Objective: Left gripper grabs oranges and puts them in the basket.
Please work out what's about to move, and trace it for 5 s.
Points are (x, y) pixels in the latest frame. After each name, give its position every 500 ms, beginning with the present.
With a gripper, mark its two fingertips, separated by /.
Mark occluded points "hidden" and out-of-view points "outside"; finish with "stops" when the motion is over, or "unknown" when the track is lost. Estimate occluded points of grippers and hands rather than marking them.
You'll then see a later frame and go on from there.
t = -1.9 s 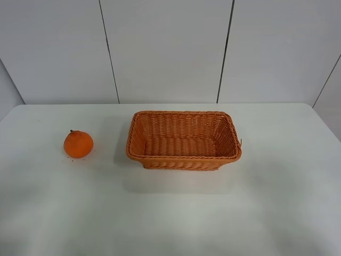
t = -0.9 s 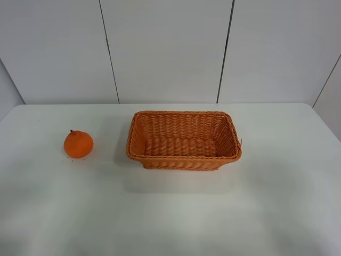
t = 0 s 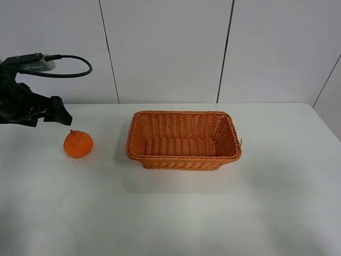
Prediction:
orange: (78, 144) (78, 144) (79, 144) (78, 145) (74, 138) (84, 115) (126, 106) (164, 114) (177, 133) (183, 143) (183, 143)
left gripper: (70, 124)/(35, 126) (87, 129)/(58, 131) (88, 141)/(66, 141) (78, 146)/(81, 136) (71, 138)/(79, 124) (81, 115)/(86, 100) (122, 105)/(131, 93) (162, 111)/(174, 102) (175, 132)/(188, 123) (181, 141)/(194, 133) (186, 140)/(184, 132)

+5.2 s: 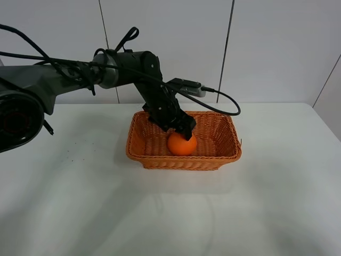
left gripper: (188, 140)/(179, 131) (182, 125)/(171, 116) (141, 109)/(124, 102) (83, 95)/(58, 93) (59, 92)/(34, 90) (36, 90)/(13, 88) (23, 89)/(0, 87) outside outside outside outside

